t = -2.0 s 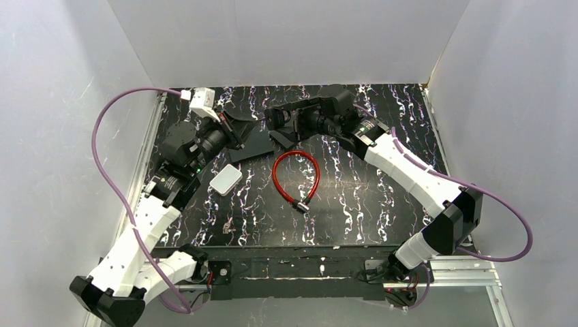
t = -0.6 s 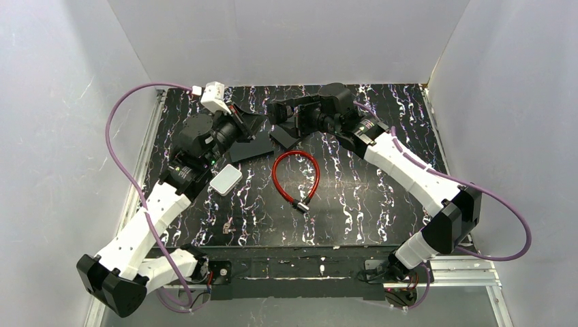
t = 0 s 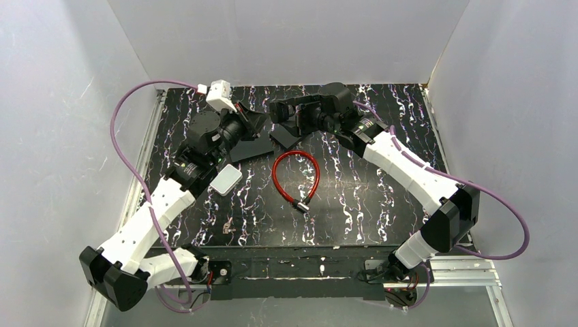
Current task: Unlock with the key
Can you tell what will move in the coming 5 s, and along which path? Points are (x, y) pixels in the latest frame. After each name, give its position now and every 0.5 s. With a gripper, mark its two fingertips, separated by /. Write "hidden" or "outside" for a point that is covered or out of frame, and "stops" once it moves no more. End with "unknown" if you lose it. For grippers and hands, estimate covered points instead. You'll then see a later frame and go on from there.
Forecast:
black padlock: (282, 111) (283, 111) (283, 111) (286, 112) (287, 119) (284, 128) stops
black-headed key: (267, 115) (269, 115) (270, 115) (273, 115) (277, 121) (269, 132) (266, 131) (266, 129) (271, 128) stops
robot's left gripper: (265, 114)/(265, 114) (267, 113)/(267, 113) (266, 113)/(266, 113) (270, 113)/(270, 113) (276, 115)/(276, 115) (260, 131)/(260, 131) (262, 130)/(262, 130) (264, 127)/(264, 127) (269, 128)/(269, 128) stops
robot's right gripper: (279, 102)/(279, 121) (280, 101)/(280, 121) (280, 102)/(280, 121) (284, 103)/(284, 122) (284, 106)/(285, 125) (282, 118)/(284, 136) (287, 116)/(288, 135) (287, 118)/(289, 137) (289, 116)/(290, 135) (285, 116)/(287, 134) (283, 116)/(285, 134)

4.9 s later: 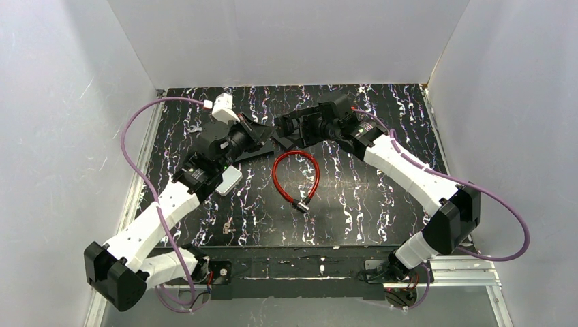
black padlock: (286, 126) (283, 122) (281, 119) (281, 115) (279, 114) (278, 118) (278, 120) (276, 122) (271, 124) (265, 126) (265, 126)
black-headed key: (273, 128) (272, 125) (271, 122) (270, 119) (268, 118) (268, 122) (268, 124) (266, 128) (261, 130) (255, 132) (256, 134)
robot's left gripper: (271, 127)/(271, 127) (272, 125)/(272, 125) (269, 122)/(269, 122) (269, 119)/(269, 119) (268, 117)/(268, 117) (269, 122)/(269, 122) (270, 124)/(270, 124) (269, 125)/(273, 129) (254, 132)/(271, 140) (240, 136)/(258, 138) (247, 130)/(264, 129)
robot's right gripper: (284, 116)/(286, 135) (281, 115)/(283, 133) (276, 112)/(278, 131) (275, 109)/(277, 128) (273, 107)/(276, 125) (271, 112)/(276, 130) (272, 114)/(277, 132) (272, 117)/(277, 135) (260, 121)/(266, 139) stops

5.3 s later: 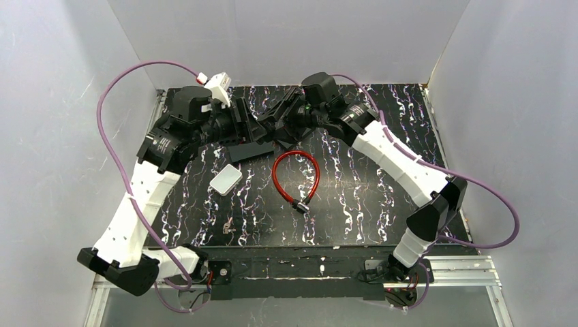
black padlock: (266, 126) (268, 123) (269, 123) (270, 127) (269, 129) (271, 132) (274, 134) (273, 135) (275, 134) (277, 134) (281, 136)
black-headed key: (256, 135) (258, 133) (259, 132) hidden hidden hidden hidden hidden hidden (265, 157) (267, 157)
robot's left gripper: (248, 132)/(263, 131) (254, 128)/(266, 126) (261, 127)/(266, 126) (259, 132)/(264, 131) (262, 137)/(266, 138) (265, 137)/(269, 139) (266, 141)/(270, 144) (265, 142)/(269, 145) (267, 141)/(269, 144) (271, 143)/(271, 146) (273, 141)/(273, 145)
robot's right gripper: (259, 120)/(270, 135) (258, 117)/(268, 131) (260, 118)/(270, 131) (258, 115)/(270, 132) (263, 110)/(278, 128) (272, 118)/(278, 123) (272, 117)/(279, 123) (267, 119)/(269, 121) (265, 113)/(265, 114) (272, 121)/(264, 121) (287, 125)/(286, 125)

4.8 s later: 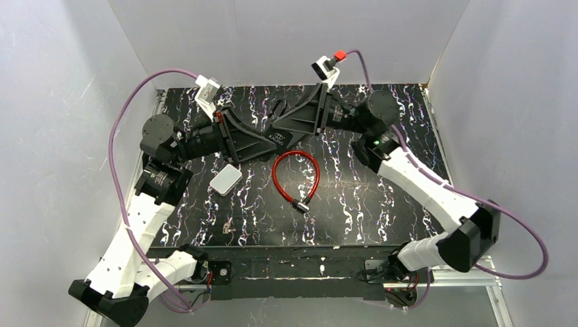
black padlock: (279, 135) (283, 138) (284, 139) (285, 141) (286, 146) (287, 152) (300, 157) (330, 166) (341, 167) (338, 160) (339, 155)
black-headed key: (266, 156) (269, 158) (269, 158) (270, 160) (271, 163) (273, 168) (289, 168) (320, 175) (331, 175) (328, 168) (329, 164)
robot's left gripper: (272, 141)/(272, 145) (275, 141)/(276, 145) (277, 144)/(277, 147) (277, 144)/(278, 148) (277, 147)/(278, 151) (277, 150)/(278, 154) (269, 154)/(275, 164) (236, 176)/(254, 187) (220, 184)/(243, 191) stops
robot's right gripper: (275, 123)/(270, 123) (286, 122)/(290, 124) (281, 115)/(289, 118) (263, 118)/(267, 120) (259, 124)/(261, 124) (263, 127)/(263, 127) (282, 137)/(283, 137) (319, 149)/(321, 150) (336, 152)/(338, 153) (335, 147)/(336, 148) (332, 126)/(344, 137)

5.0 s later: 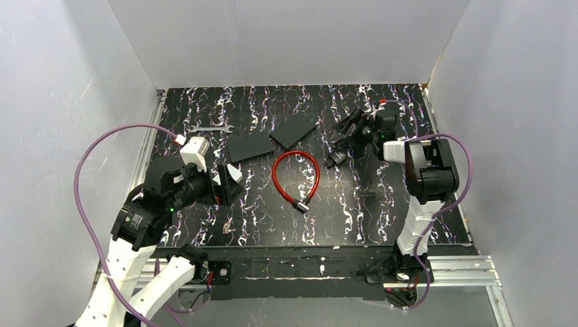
small metal keys on a ring: (228, 227) (228, 227) (228, 227) (228, 227) (228, 227) (228, 227) (228, 227) (230, 231) (231, 229) (237, 218) (246, 206)
robot's left gripper: (219, 181)/(243, 187) (214, 179)/(240, 182) (214, 182)/(240, 181) (206, 212)/(232, 208) (212, 219)/(232, 214) (219, 220)/(235, 217) (223, 226)/(235, 224) (230, 226)/(232, 225) (231, 226)/(234, 225) (238, 217)/(239, 216) (243, 205)/(245, 204)
robot's right gripper: (334, 125)/(347, 136) (352, 116)/(369, 128) (351, 114)/(369, 127) (326, 136)/(346, 144) (308, 161)/(331, 163) (314, 166)/(337, 167) (316, 168)/(339, 168) (315, 171)/(339, 170) (314, 173)/(337, 171) (310, 173)/(333, 171) (296, 179)/(314, 173)

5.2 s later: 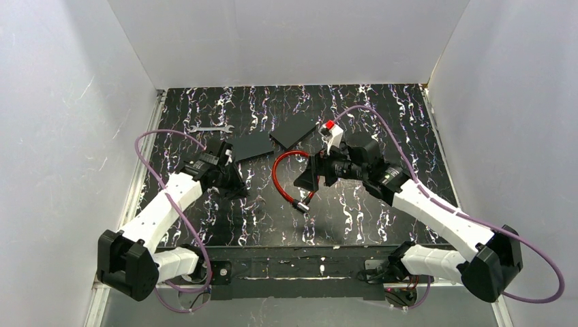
small metal keys on a ring: (250, 200) (284, 201) (284, 201) (284, 201) (283, 200) (283, 198) (283, 194) (283, 190) (285, 183) (286, 171) (286, 159)
robot's left gripper: (247, 195)/(249, 194) (254, 181)/(254, 181) (260, 193)/(273, 191) (272, 205)/(283, 200) (276, 206)/(283, 201) (276, 204)/(281, 201) (280, 198)/(280, 198) (281, 191)/(281, 191) (279, 179)/(279, 179) (277, 170)/(277, 170) (281, 161)/(281, 161)
robot's right gripper: (294, 181)/(310, 172) (286, 177)/(303, 168) (313, 175)/(339, 172) (321, 176)/(348, 172) (323, 178)/(350, 172) (324, 180)/(350, 172) (325, 181)/(351, 172) (323, 181)/(349, 172) (307, 172)/(331, 165) (296, 157)/(315, 161) (286, 142)/(297, 153)

